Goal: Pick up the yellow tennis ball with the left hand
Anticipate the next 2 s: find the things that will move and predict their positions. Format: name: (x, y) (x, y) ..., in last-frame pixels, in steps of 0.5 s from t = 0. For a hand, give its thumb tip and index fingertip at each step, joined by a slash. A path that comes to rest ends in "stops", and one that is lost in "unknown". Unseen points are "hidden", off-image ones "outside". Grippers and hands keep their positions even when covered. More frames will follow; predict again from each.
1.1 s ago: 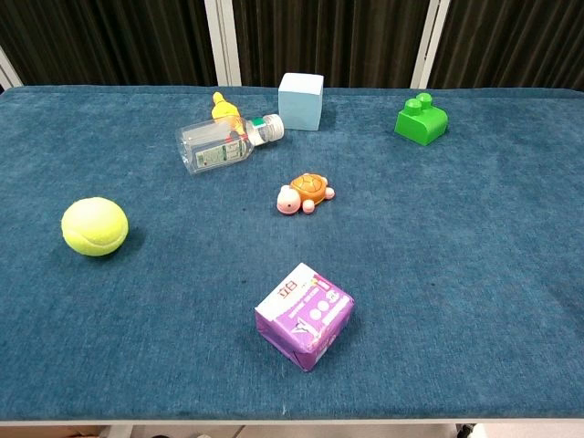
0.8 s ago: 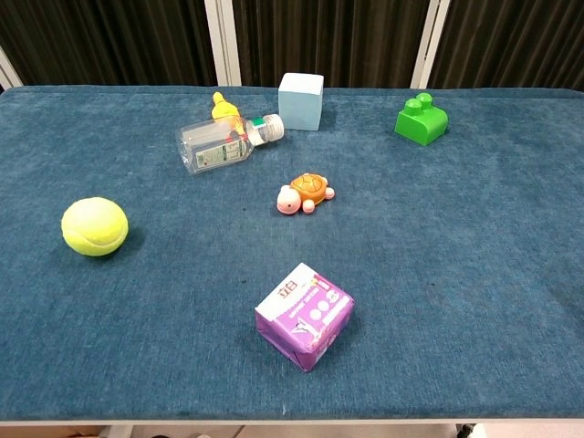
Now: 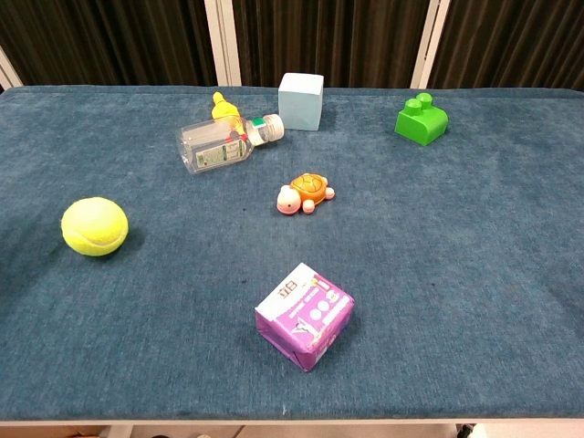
yellow tennis ball: (95, 226) (95, 226) (93, 224) (57, 162) (9, 75)
black and white robot hand: outside (42, 258)/(92, 160) (76, 258)/(118, 182) (79, 245)/(111, 195) outside

